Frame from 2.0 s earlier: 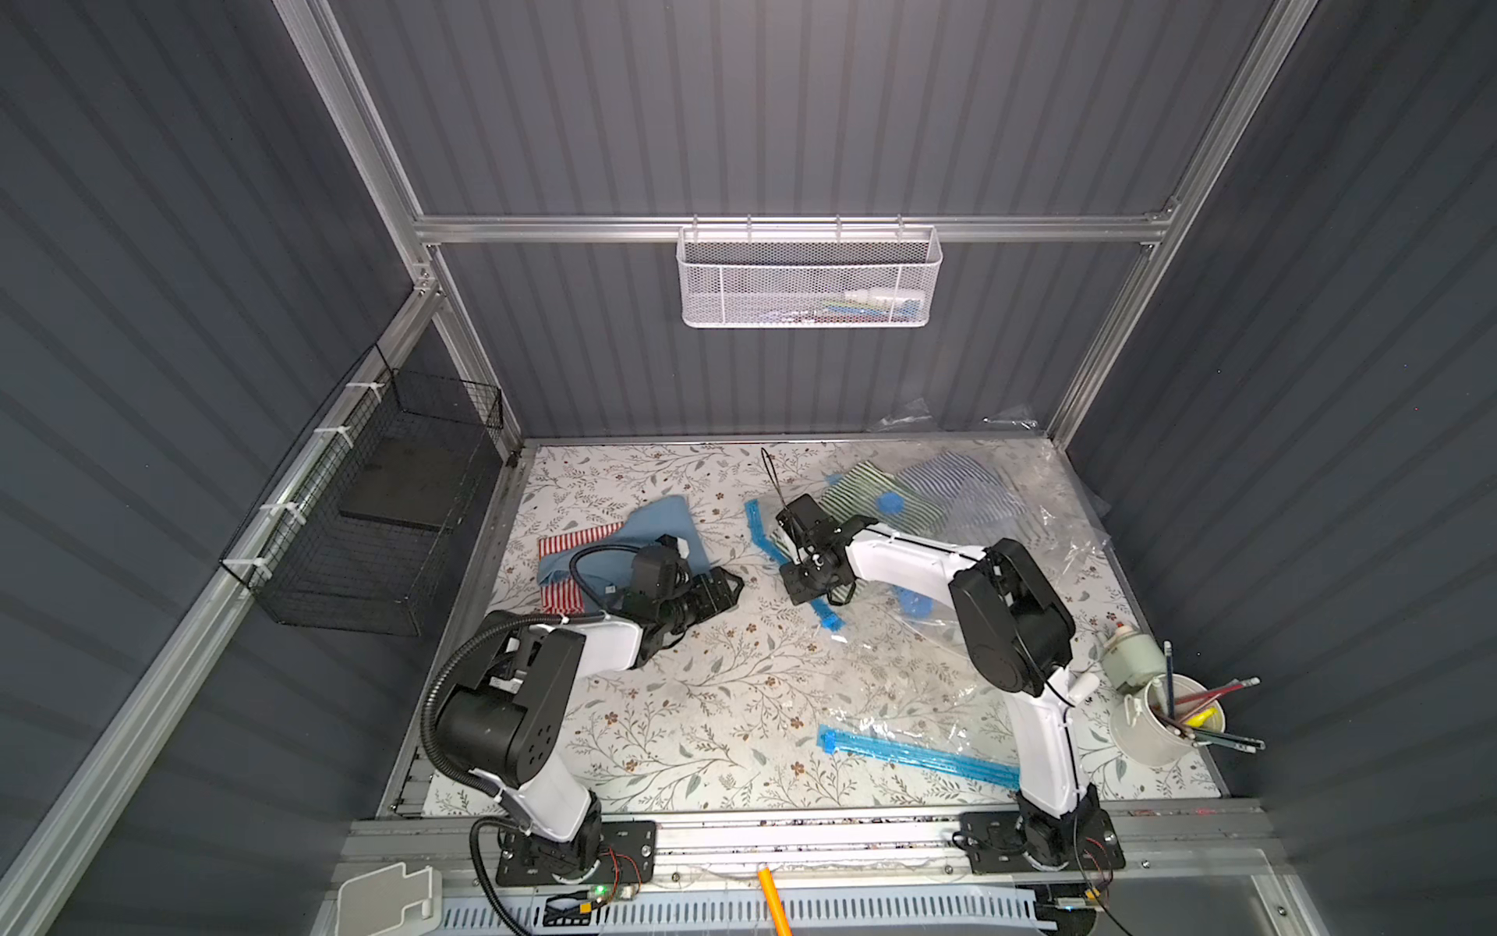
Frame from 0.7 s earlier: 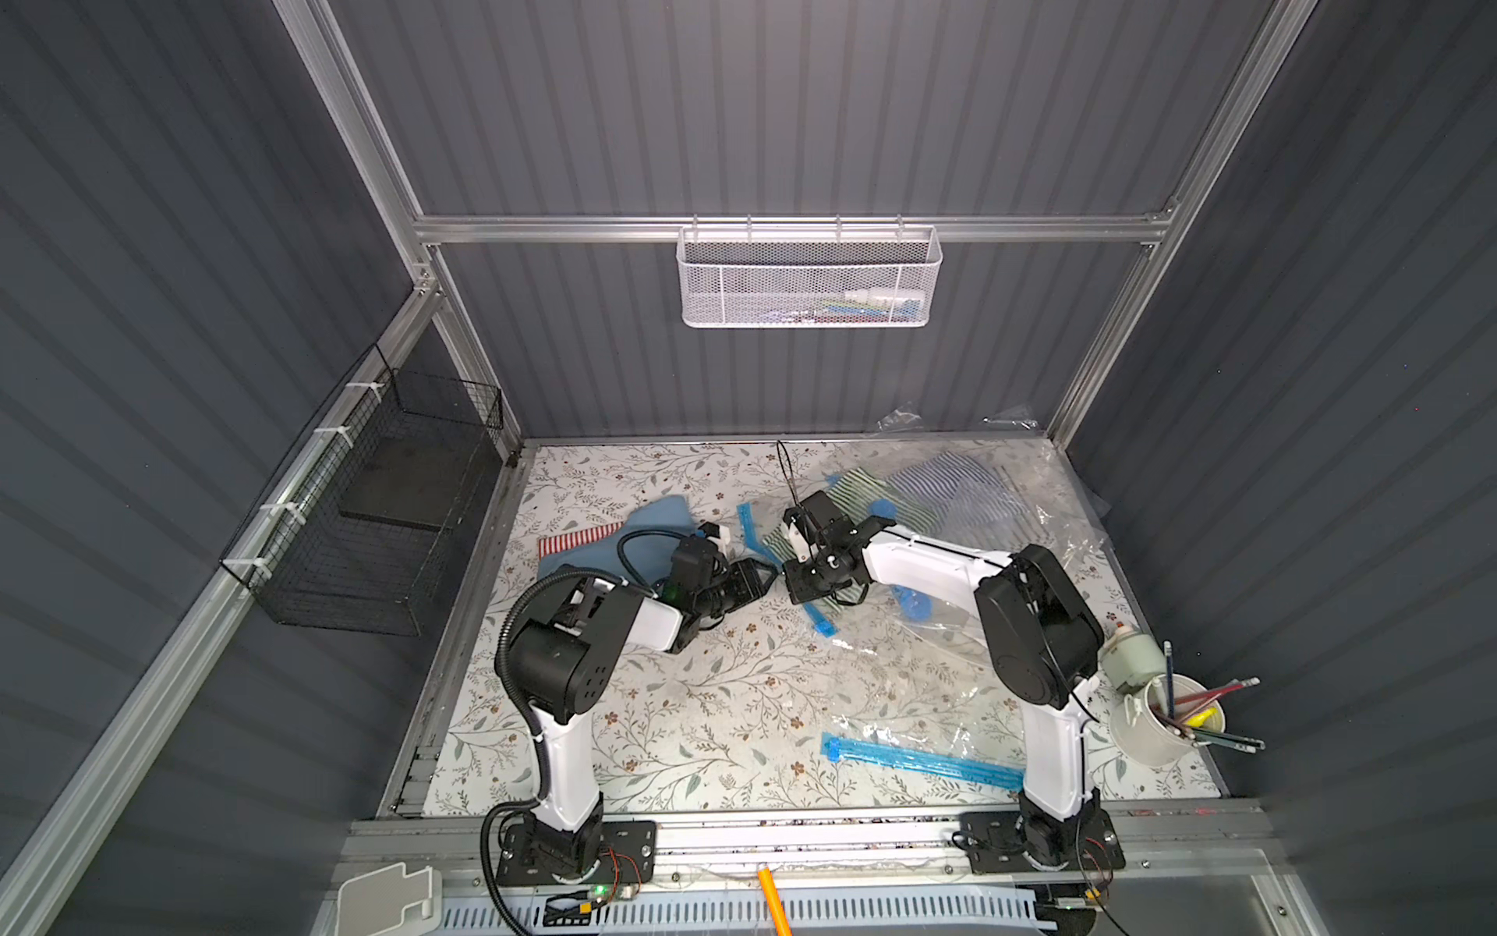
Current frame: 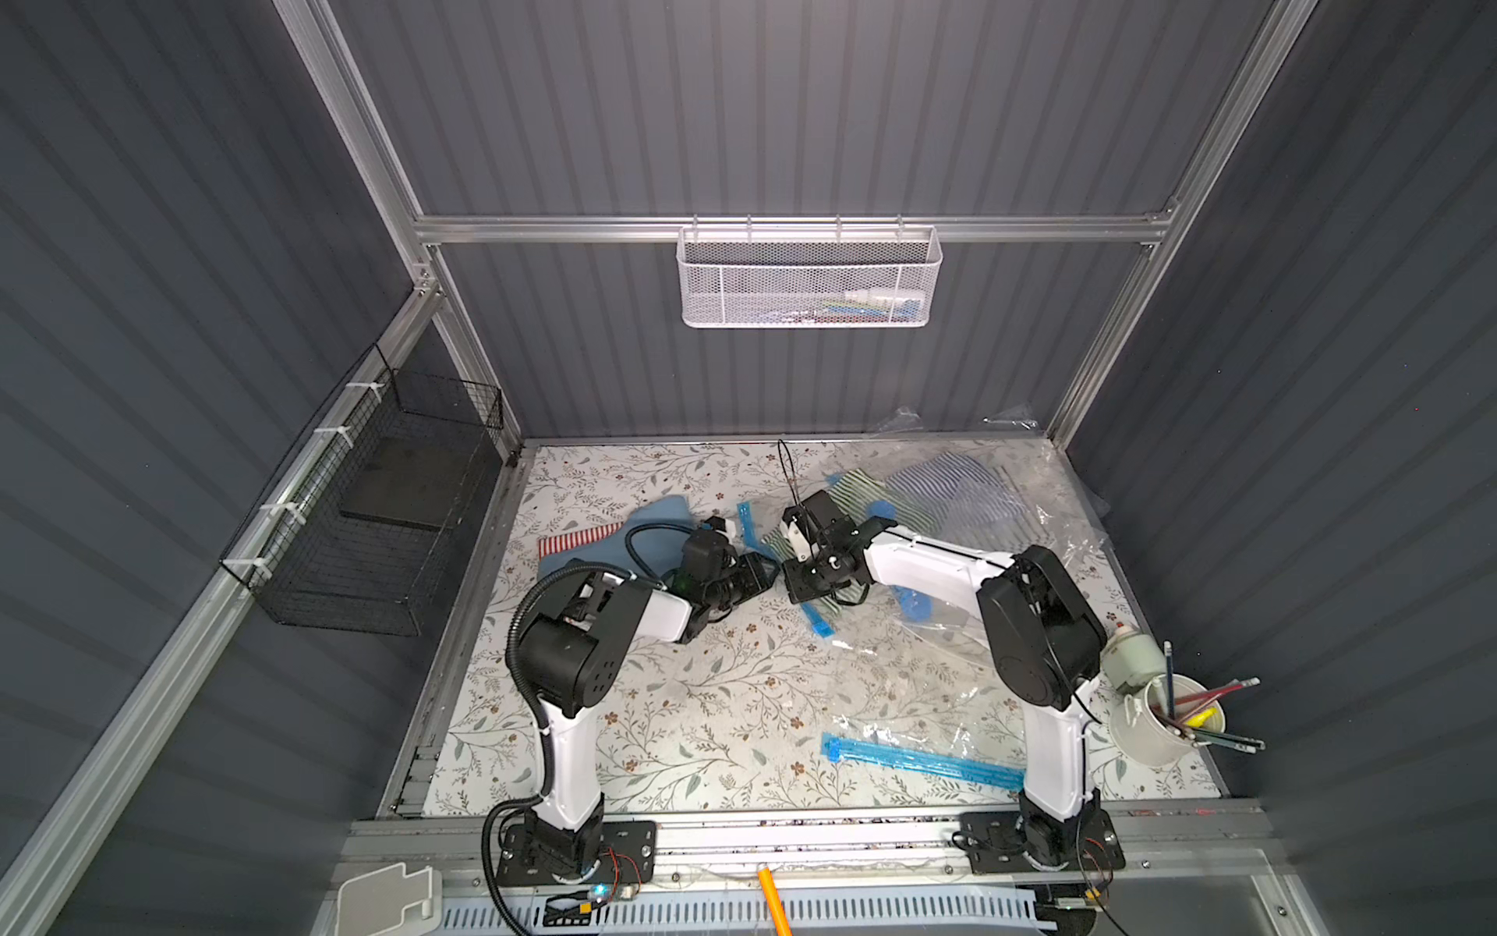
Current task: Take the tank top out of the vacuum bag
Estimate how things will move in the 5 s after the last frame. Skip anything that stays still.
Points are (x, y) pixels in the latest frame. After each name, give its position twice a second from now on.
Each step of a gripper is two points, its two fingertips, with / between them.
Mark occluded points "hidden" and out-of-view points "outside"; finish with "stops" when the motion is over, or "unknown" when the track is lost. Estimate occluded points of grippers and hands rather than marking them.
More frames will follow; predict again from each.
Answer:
robot's right gripper: (791, 589)/(792, 589) (792, 586)/(793, 585) (794, 574)/(795, 574) (821, 554)/(822, 554) (813, 562)/(814, 562) (794, 563)/(795, 563) stops

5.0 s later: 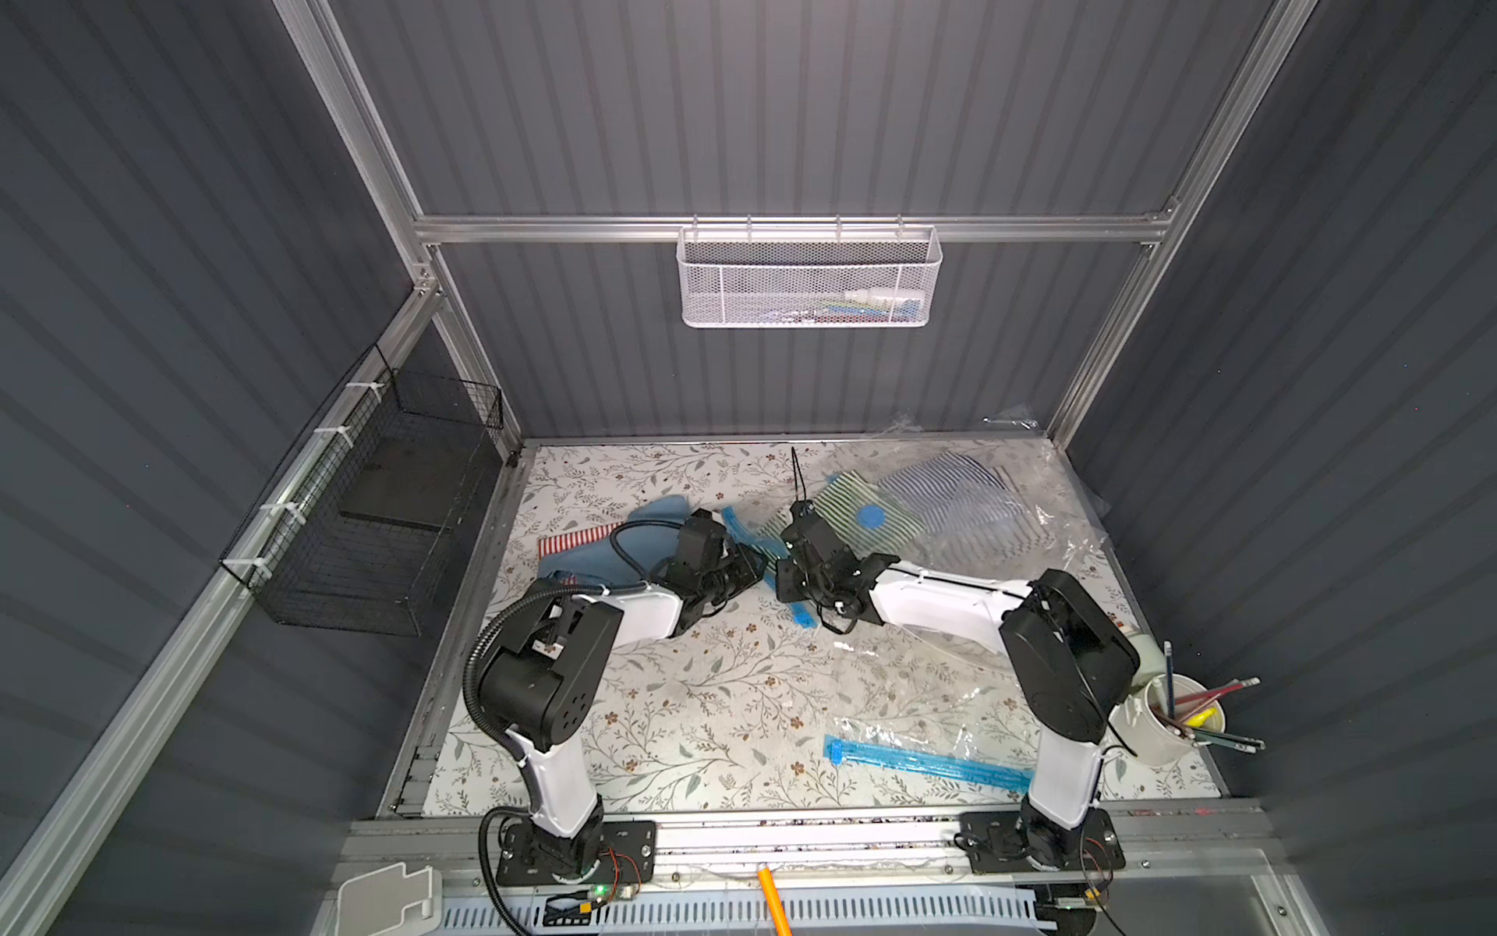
green striped tank top: (842, 522) (840, 522) (838, 522) (836, 522) (817, 526) (795, 531) (780, 535) (767, 542) stops
clear vacuum bag with blue zip: (856, 522) (854, 522) (852, 522) (851, 522) (840, 516) (827, 511) (817, 513) (811, 517) stops
robot's left gripper: (756, 564)/(768, 557) (759, 568)/(773, 560) (763, 563)/(778, 552) (776, 560)/(778, 558) (763, 539)/(764, 539) (760, 537)/(760, 537) (734, 543)/(735, 543) (714, 546)/(714, 546) stops
robot's right gripper: (785, 571)/(786, 571) (782, 570)/(783, 570) (779, 568)/(780, 568) (779, 565)/(780, 565) (785, 564)/(786, 564) (777, 545)/(778, 545) (789, 552)/(790, 552) (777, 556)/(809, 554) (789, 517)/(836, 516) (837, 520)/(884, 514) (856, 521)/(867, 517)

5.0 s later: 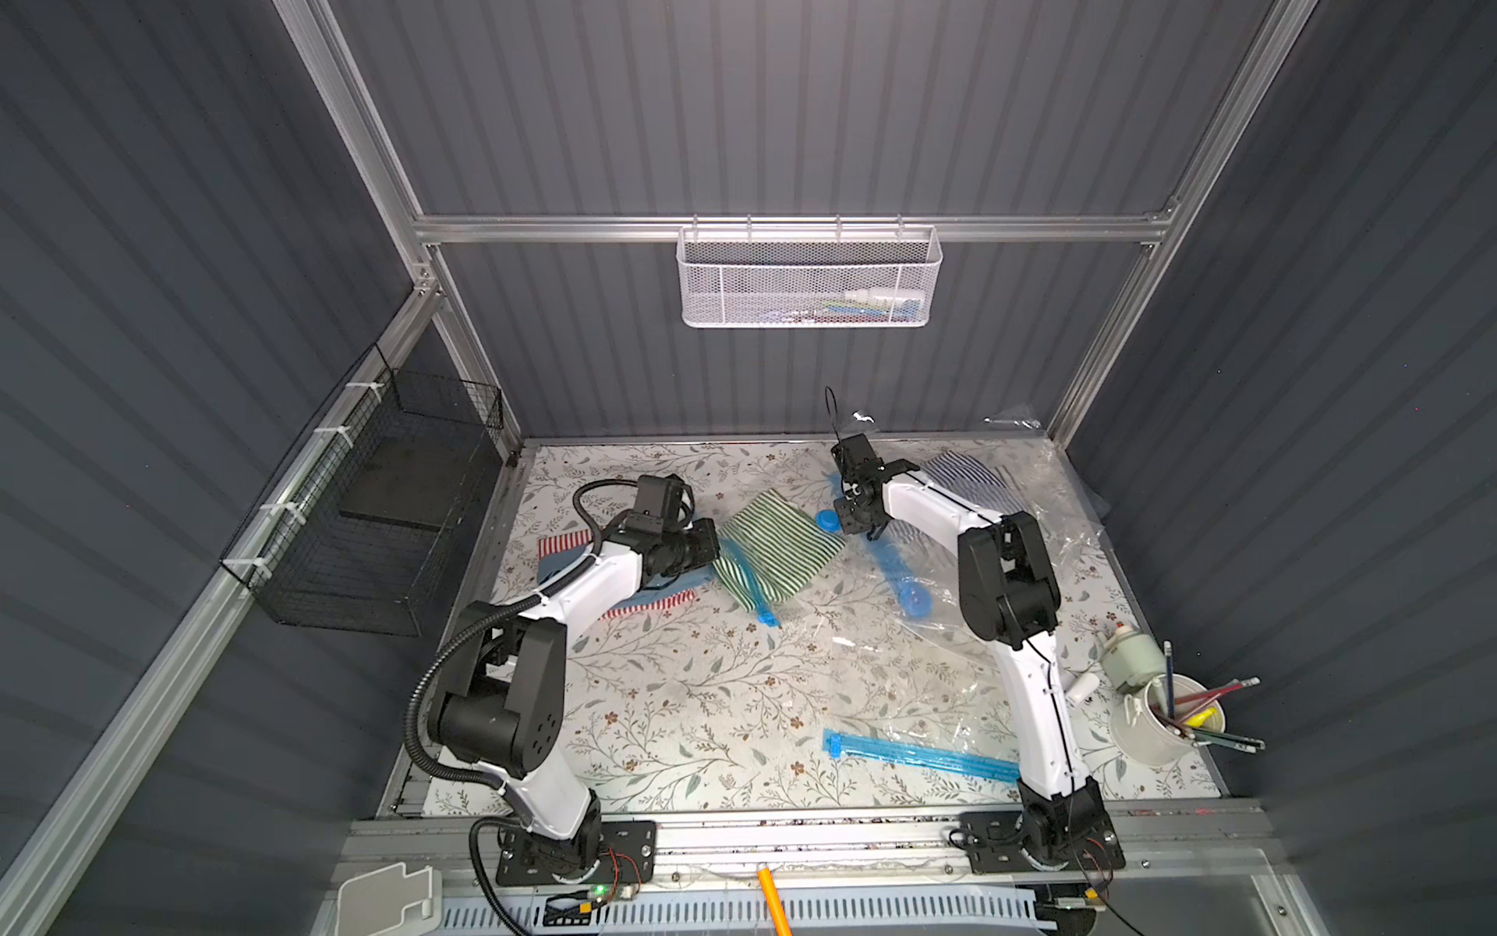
green striped tank top: (770, 548) (754, 537) (744, 531) (744, 534) (746, 534) (723, 539) (702, 545) (661, 549) (633, 550) (617, 555) (613, 557)
robot's left gripper: (719, 544)/(719, 543) (699, 524)/(699, 524) (688, 501)/(688, 501) (687, 515)/(687, 515) (689, 516)/(689, 516) (655, 517)/(656, 517) (636, 513)/(637, 513) (591, 514)/(591, 513) (565, 510)/(566, 510) (541, 518)/(542, 518) (531, 522)/(531, 522)
robot's right gripper: (856, 521)/(867, 517) (889, 515)/(889, 515) (859, 523)/(902, 520) (873, 519)/(918, 520) (879, 523)/(880, 523) (906, 528)/(907, 528) stops

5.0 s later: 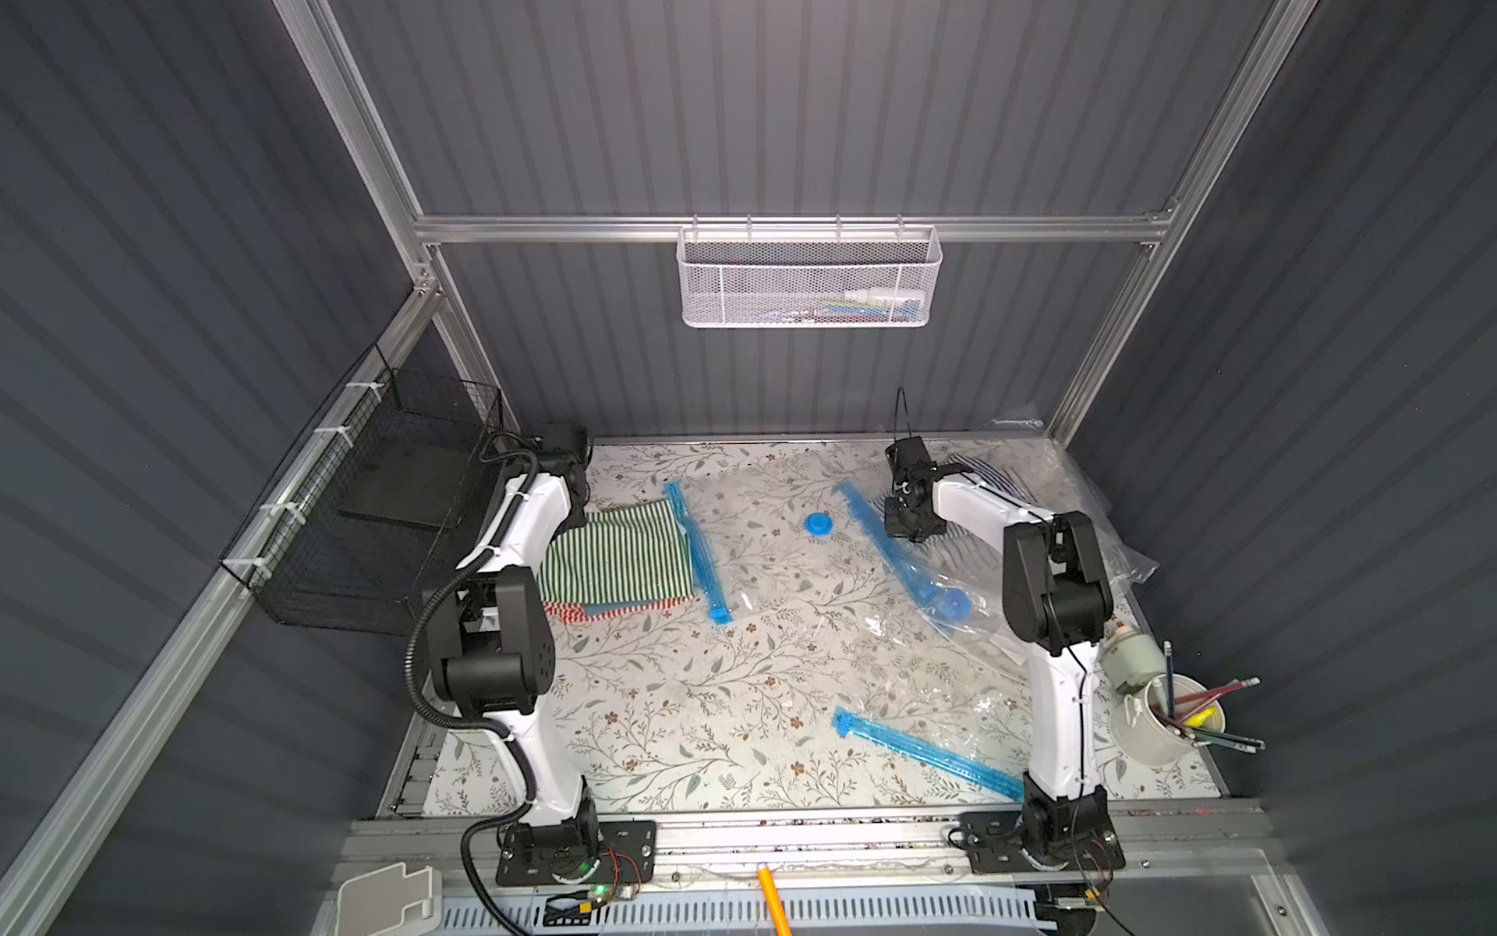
clear vacuum bag with blue zip: (795, 529) (795, 529) (795, 529) (795, 529) (795, 529) (795, 529) (796, 524) (818, 508) (879, 489) (940, 477) (998, 488)
robot's left gripper: (531, 521)/(532, 521) (530, 528)/(530, 528) (507, 513)/(566, 504) (564, 538)/(621, 517) (588, 542)/(641, 519) (594, 546)/(646, 523) (597, 547)/(649, 524) (602, 552)/(653, 529) (614, 553)/(662, 530) (619, 549)/(667, 527) (631, 552)/(677, 531)
robot's right gripper: (908, 530)/(909, 530) (909, 528)/(910, 528) (886, 515)/(930, 516) (792, 531)/(837, 525) (730, 572)/(770, 561) (706, 600)/(748, 578) (721, 599)/(747, 583) (740, 580)/(741, 580) (821, 481)/(822, 480) (886, 430)/(887, 429) (962, 466)/(962, 465)

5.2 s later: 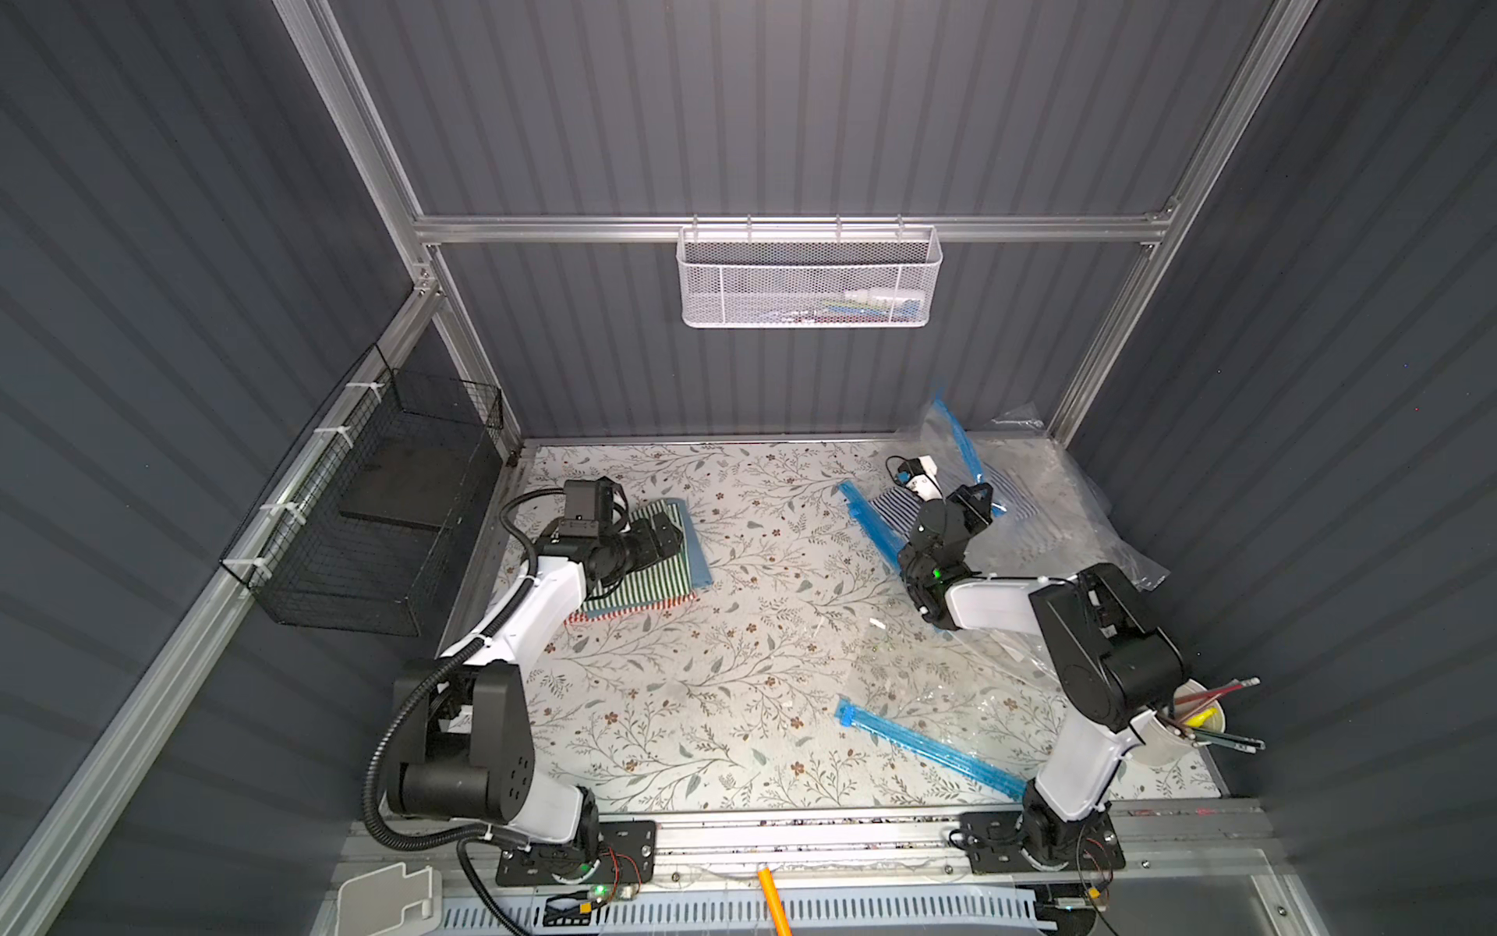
clear vacuum bag with blue zip: (1025, 498) (1054, 535) (1061, 569) (1064, 580) (1067, 585) (1069, 588) (1071, 590) (1071, 590) (1071, 590) (1065, 587) (1039, 575)
navy striped tank top: (959, 510) (959, 510) (959, 510) (959, 510) (959, 510) (959, 510) (959, 510) (959, 510) (959, 510) (950, 509) (909, 507)
clear vacuum bag with blue zip: (999, 541) (999, 541) (999, 541) (999, 541) (999, 541) (999, 541) (999, 541) (999, 541) (999, 541) (989, 539) (951, 536)
robot's left gripper: (635, 554)/(681, 533) (646, 554)/(692, 534) (662, 548)/(708, 530) stops
robot's right gripper: (986, 484)/(987, 484) (1024, 530)/(1026, 530) (1048, 581)/(1049, 581) (1002, 563)/(1064, 555) (913, 538)/(969, 530) (844, 534)/(882, 524) (863, 535)/(893, 525) (878, 535)/(905, 527) (881, 537)/(892, 533) (882, 534)/(882, 534) (832, 523)/(833, 522)

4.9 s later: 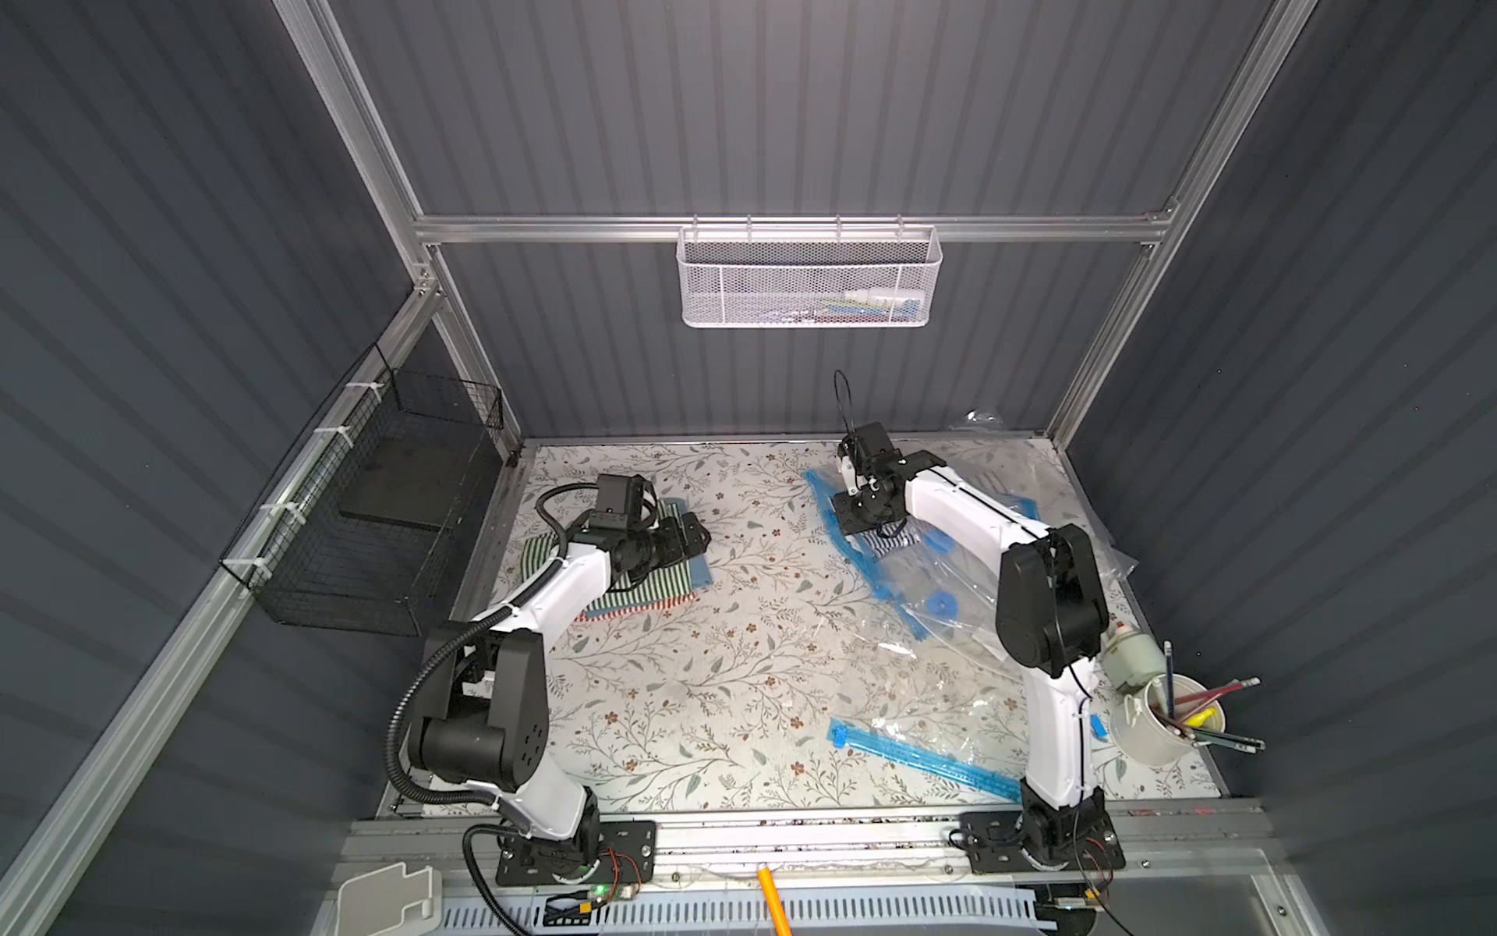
clear vacuum bag with blue zip: (1048, 578) (1015, 566) stops
navy striped tank top: (924, 505) (868, 510) (861, 510) stops
clear vacuum bag with blue zip: (964, 536) (917, 536) stops
robot's left gripper: (666, 553)/(711, 535) (690, 554)/(731, 536) (731, 554)/(762, 539) (742, 564)/(772, 547) (749, 555)/(775, 538) (761, 547)/(783, 529) (776, 555)/(794, 538) (788, 559)/(810, 544) (804, 556)/(805, 556) (807, 547)/(808, 546) (800, 540)/(801, 540)
robot's right gripper: (848, 522)/(849, 522) (801, 527)/(801, 527) (792, 532)/(792, 532) (792, 528)/(793, 528) (793, 531)/(794, 531) (792, 531)/(793, 531) (788, 530)/(789, 530) (786, 527)/(787, 527) (789, 531)/(790, 531) (803, 538)/(804, 538) (816, 535)/(817, 535)

